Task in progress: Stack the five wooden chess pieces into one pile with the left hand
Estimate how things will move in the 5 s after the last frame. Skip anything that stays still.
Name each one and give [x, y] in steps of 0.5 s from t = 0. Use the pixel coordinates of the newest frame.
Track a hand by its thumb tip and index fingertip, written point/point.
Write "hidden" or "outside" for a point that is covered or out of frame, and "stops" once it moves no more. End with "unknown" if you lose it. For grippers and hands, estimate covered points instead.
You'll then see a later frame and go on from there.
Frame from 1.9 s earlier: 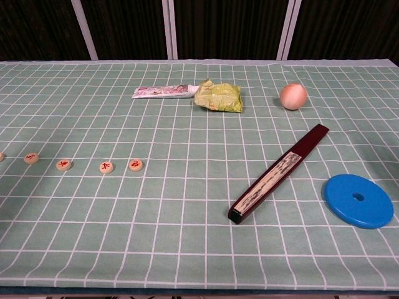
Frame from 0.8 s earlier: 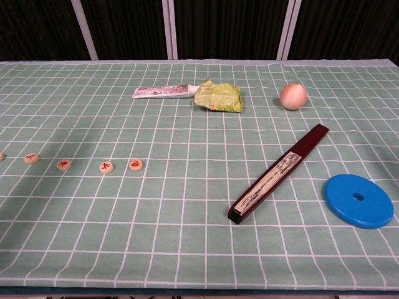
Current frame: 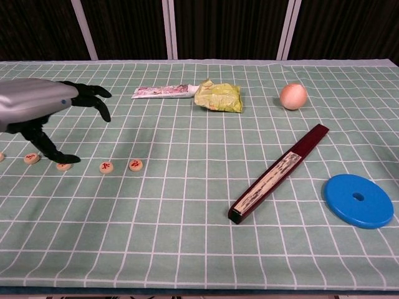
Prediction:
wooden chess piece with red character: [136, 165] [136, 165] [136, 165] [134, 167] [135, 167] [137, 168] [140, 168] [142, 166] [117, 152] [104, 158] [101, 161]
left robot hand: [79, 160]/[108, 120] [115, 164]/[134, 139] [124, 173]/[138, 154] [126, 173]/[135, 160] [128, 172]/[136, 161] [131, 172]/[139, 161] [133, 173]/[142, 161] [137, 171]/[144, 160] [112, 158]/[120, 146] [99, 164]/[108, 152] [95, 167]/[105, 155]

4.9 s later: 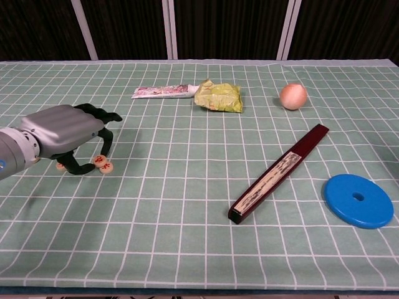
left robot hand: [94, 166]/[104, 155] [101, 168]/[110, 156] [100, 167]/[110, 156] [100, 167]/[109, 156] [100, 168]/[110, 157] [99, 168]/[110, 158] [98, 168]/[109, 158] [82, 164]/[98, 143] [56, 165]/[76, 139] [50, 171]/[67, 150] [57, 172]/[69, 157]

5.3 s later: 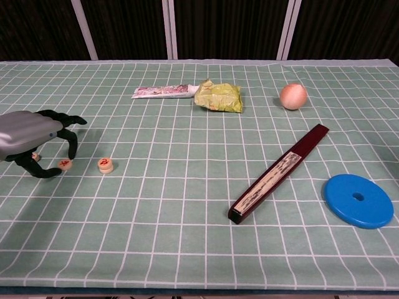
wooden chess piece with red character: [65, 164] [64, 164] [63, 164] [70, 158] [82, 149] [99, 153] [100, 157] [102, 158] stops
left robot hand: [60, 171]/[71, 158] [61, 171]/[71, 158] [60, 170]/[70, 159] [67, 165]/[77, 153] [79, 156]/[89, 143] [95, 160]/[105, 148] [97, 163]/[107, 152] [99, 164]/[109, 153] [99, 164]/[110, 152] [86, 157]/[99, 143] [54, 152]/[67, 136]

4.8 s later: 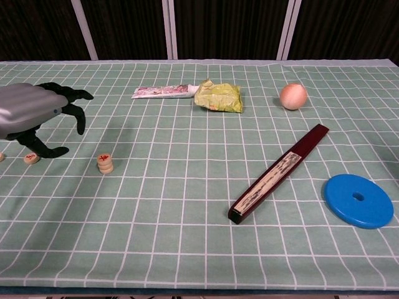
wooden chess piece with red character: [31, 158] [31, 158] [31, 158] [31, 158] [30, 159] [33, 156] [56, 141] [84, 144] [100, 153] stops
left robot hand: [68, 149]/[81, 133] [34, 156]/[46, 140] [33, 163]/[44, 148] [29, 166]/[38, 153] [29, 166]/[38, 154] [32, 163]/[40, 151] [55, 149]/[64, 136] [82, 152]/[92, 139] [98, 161]/[107, 148] [100, 163]/[110, 151] [96, 160]/[107, 146]

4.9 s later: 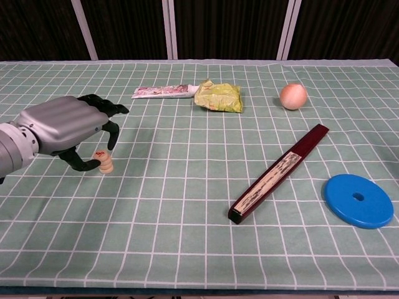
wooden chess piece with black character: hidden [0, 157] [0, 157] [0, 157] [0, 157] [0, 158] hidden hidden [70, 134] [92, 143] [94, 147]
left robot hand: [100, 163]/[110, 149] [81, 150]/[94, 132] [26, 147]/[39, 128] [4, 155]/[12, 138] [0, 162]/[4, 148] [0, 165]/[2, 153] [0, 164]/[0, 153] [33, 147]/[39, 135] [68, 142]/[77, 130] [91, 151]/[101, 139] [92, 154]/[102, 143]

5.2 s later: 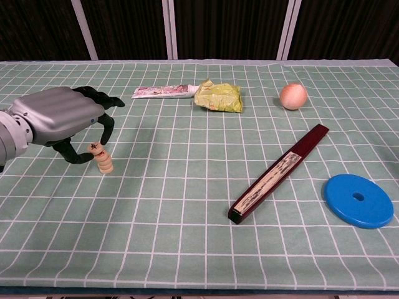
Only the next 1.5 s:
left robot hand: [93, 156]/[103, 144] [97, 158]/[107, 146] [99, 159]/[112, 145] [35, 122]/[59, 76]

